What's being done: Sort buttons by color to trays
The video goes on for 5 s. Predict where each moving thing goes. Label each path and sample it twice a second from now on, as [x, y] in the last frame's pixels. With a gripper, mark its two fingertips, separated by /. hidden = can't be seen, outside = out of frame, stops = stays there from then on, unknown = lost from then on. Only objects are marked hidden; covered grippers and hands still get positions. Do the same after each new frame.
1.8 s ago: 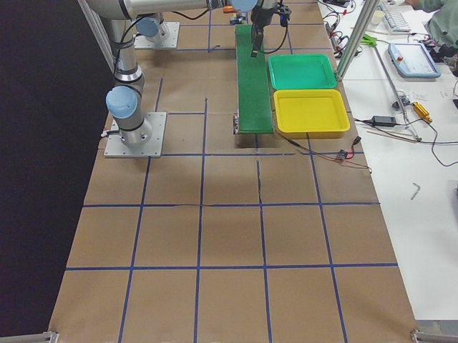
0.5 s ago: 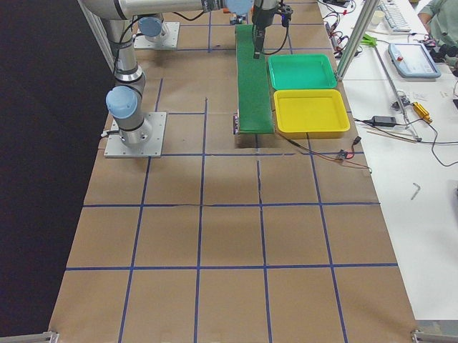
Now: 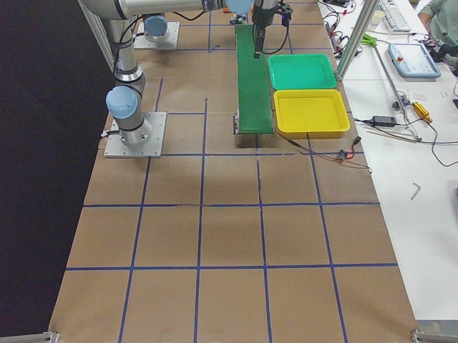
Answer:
robot's left gripper: outside outside [244, 7]/[244, 14] [240, 17]/[239, 23] [240, 21]/[239, 27] [242, 19]/[241, 22] [248, 12]/[247, 15] [252, 14]/[248, 16] [249, 20]/[244, 21] [252, 28]/[246, 28] [255, 32]/[246, 32]

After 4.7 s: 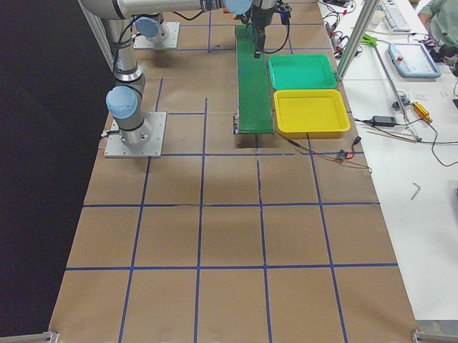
green push button: hidden hidden hidden hidden hidden [252, 61] [252, 67] [253, 72] [253, 80] [253, 85] [255, 89]
robot's left gripper: [253, 31]/[247, 31] [258, 28]/[246, 29] [261, 12]/[248, 16] [253, 2]/[245, 9] [245, 7]/[244, 14] [242, 10]/[242, 17] [241, 14]/[242, 21] [243, 15]/[243, 19] [249, 9]/[248, 12] [259, 9]/[254, 12] [262, 21]/[256, 22]
robot's right gripper: [255, 44]/[257, 58] [251, 48]/[256, 62] [245, 51]/[258, 64] [241, 60]/[261, 67] [245, 70]/[265, 71] [244, 72]/[264, 73] [242, 68]/[262, 69] [244, 69]/[262, 70] [247, 76]/[264, 76] [247, 88]/[264, 89] [250, 96]/[258, 97]

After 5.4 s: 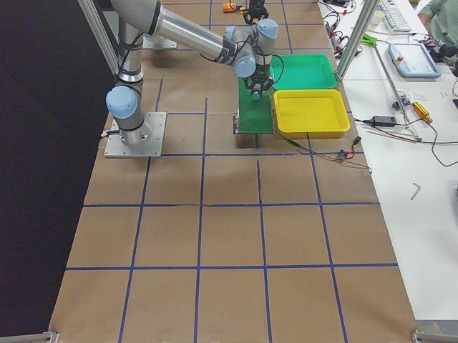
green push button: [255, 92] [273, 84] [291, 77] [302, 73] [300, 76] stops
yellow push button: hidden hidden hidden hidden [251, 54] [251, 57] [252, 62] [252, 68] [252, 75] [254, 81] [260, 86]
robot's left gripper: [258, 30]/[251, 30] [254, 33]/[246, 33] [263, 19]/[249, 22] [263, 3]/[252, 8] outside/[253, 3] [261, 6]/[253, 11] [259, 12]/[254, 15] [260, 10]/[255, 13] [266, 9]/[259, 11] [265, 23]/[257, 24] [251, 33]/[243, 33]
robot's right gripper: [252, 95]/[260, 96] [269, 85]/[278, 85] [296, 74]/[304, 74] [299, 72]/[307, 71] [290, 68]/[308, 67] [271, 61]/[290, 62] [250, 62]/[270, 63] [251, 65]/[269, 66] [249, 73]/[266, 74] [248, 81]/[264, 82] [254, 90]/[262, 90]

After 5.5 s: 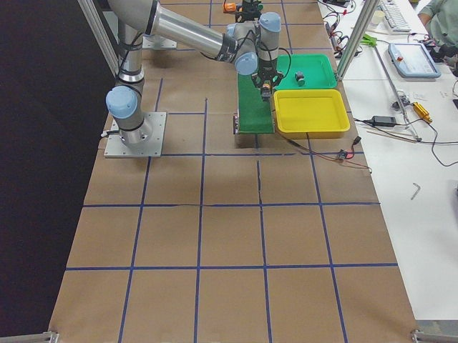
yellow push button: [266, 91] [295, 87] [297, 95] [300, 104] stops
orange cylinder: hidden hidden hidden hidden hidden [251, 66] [251, 72] [252, 79] [252, 85] [253, 92] [253, 98]
robot's left gripper: [252, 31]/[242, 32] [261, 12]/[247, 15] outside/[249, 2] outside outside [267, 1]/[255, 3] [262, 5]/[257, 6] [263, 0]/[259, 1] [269, 8]/[264, 8] [257, 24]/[252, 24] [254, 29]/[248, 29]
robot's right gripper: [263, 93]/[271, 93] [289, 86]/[298, 85] [301, 98]/[309, 97] [294, 91]/[309, 90] [276, 71]/[296, 71] [251, 63]/[271, 65] [242, 66]/[262, 69] [241, 67]/[261, 69] [244, 67]/[264, 69] stops

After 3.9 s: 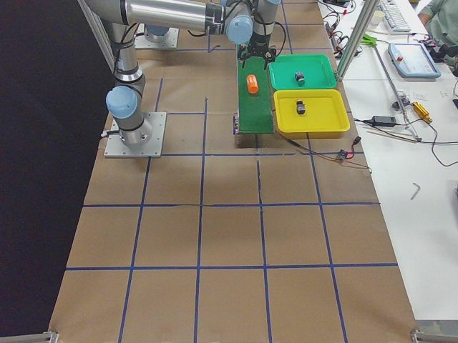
orange cylinder: [252, 84] [252, 90] [253, 96] [254, 104] [254, 114] [255, 123] [257, 149] [258, 159] stops
green push button: hidden hidden hidden hidden hidden hidden [251, 58] [252, 61] [252, 67] [253, 73] [253, 80]
robot's left gripper: [269, 5]/[264, 5] [260, 21]/[255, 20] [253, 29]/[248, 29] [260, 22]/[246, 23] [259, 6]/[245, 9] outside outside/[230, 3] [232, 7]/[228, 12] [232, 9]/[229, 12] [235, 2]/[232, 4] [247, 2]/[242, 3]
robot's right gripper: [244, 67]/[264, 69] [244, 67]/[265, 68] [245, 66]/[266, 67] [244, 65]/[264, 66] [245, 64]/[265, 64] [244, 63]/[265, 65] [245, 61]/[265, 61] [247, 59]/[266, 59] [247, 60]/[266, 60] [245, 63]/[263, 65] [244, 75]/[261, 76]

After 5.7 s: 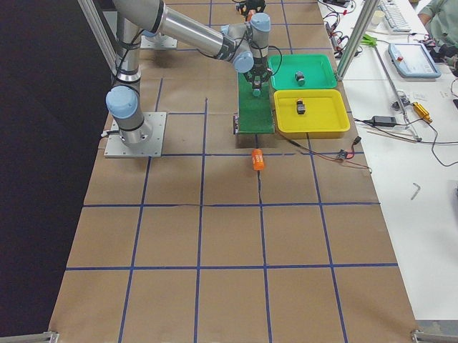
green push button: [256, 89] [265, 82] [286, 76] [295, 72] [294, 70] [291, 70] [288, 69] stops
orange cylinder: [251, 15] hidden hidden hidden hidden hidden [251, 58] [251, 61] [252, 67] [252, 75] [252, 82]
robot's left gripper: [254, 21]/[246, 22] [253, 30]/[244, 30] [258, 25]/[243, 27] [256, 8]/[243, 12] outside/[237, 4] [247, 6]/[235, 8] [244, 10]/[238, 12] [248, 8]/[243, 9] [258, 18]/[252, 18] [257, 31]/[250, 32] [256, 33]/[245, 33]
robot's right gripper: [254, 88]/[260, 88] [259, 87]/[266, 87] [284, 75]/[291, 74] [303, 75]/[309, 75] [295, 67]/[302, 66] [284, 60]/[302, 61] [274, 57]/[293, 59] [247, 63]/[267, 65] [243, 71]/[262, 72] [237, 67]/[257, 69] [239, 63]/[260, 64]

